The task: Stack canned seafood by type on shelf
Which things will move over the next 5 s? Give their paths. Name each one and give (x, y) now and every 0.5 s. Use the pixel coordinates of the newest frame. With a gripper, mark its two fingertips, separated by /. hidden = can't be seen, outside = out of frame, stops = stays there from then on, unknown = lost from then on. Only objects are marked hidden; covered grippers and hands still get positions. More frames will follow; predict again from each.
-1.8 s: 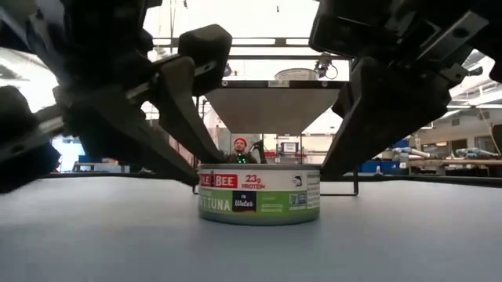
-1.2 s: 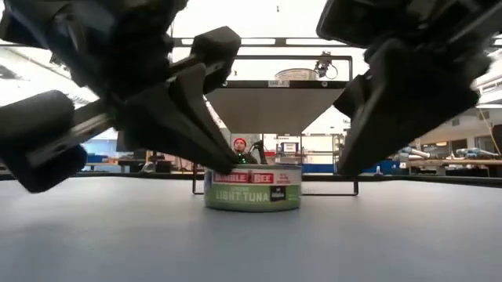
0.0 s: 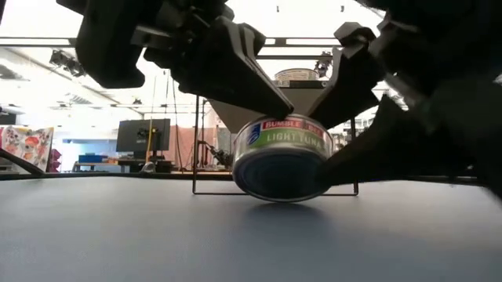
green-labeled tuna can: (283, 158) (285, 158) (285, 167) (281, 183) (272, 181) (273, 175) (283, 163) (288, 157) stops
robot's left gripper: (284, 110)/(284, 110) (289, 103)/(289, 103) (273, 59)/(271, 59) (250, 126)/(250, 127) (247, 139)/(247, 139) (242, 136)/(241, 136) (240, 134)/(240, 134) (227, 96)/(227, 96) (195, 96)/(195, 96) (177, 77)/(177, 77) (167, 28)/(166, 28)
robot's right gripper: (318, 183)/(301, 136) (302, 143)/(297, 120) (305, 133)/(304, 126) (307, 192)/(300, 167) (292, 167)/(290, 146) (279, 181)/(279, 180) (356, 160)/(351, 160) (309, 81)/(303, 86) (305, 118)/(290, 119) (302, 119)/(289, 122) (301, 60)/(290, 71)

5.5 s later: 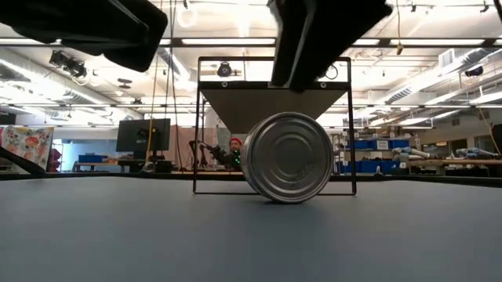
green-labeled tuna can: (288, 157) (288, 157) (281, 127) (263, 52) (233, 26) (230, 38) (234, 60) (236, 69) (238, 73) stops
robot's left gripper: (135, 33)/(135, 33) (117, 39)/(117, 39) (108, 43)/(108, 43) (100, 37)/(100, 37) (95, 32)/(95, 32) (94, 36)/(94, 36) (94, 36)/(94, 36) (98, 37)/(98, 37) (98, 38)/(98, 38) (82, 25)/(82, 25) (140, 2)/(140, 2)
robot's right gripper: (296, 91)/(278, 86) (293, 129)/(272, 117) (298, 134)/(285, 130) (283, 19)/(267, 25) outside (237, 50)/(236, 41) (237, 60)/(236, 52) (239, 67)/(236, 54) (249, 77)/(245, 62) (251, 72)/(247, 60) (243, 27)/(243, 27)

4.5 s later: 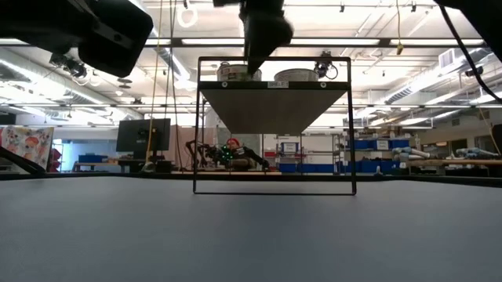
robot's left gripper: (82, 25)/(82, 25) (140, 2)/(140, 2) outside outside outside (195, 10)/(195, 10) (172, 47)/(172, 47) (152, 75)/(152, 75) (142, 71)/(142, 71) (136, 74)/(136, 74) (137, 80)/(136, 79)
robot's right gripper: (251, 72)/(247, 60) (243, 27)/(243, 27) (247, 7)/(247, 7) (308, 6)/(308, 6) (332, 28)/(331, 28) (353, 40)/(353, 40) (379, 58)/(379, 58) (396, 64)/(396, 64) (385, 82)/(385, 82) (382, 86)/(382, 86) (380, 93)/(380, 94)

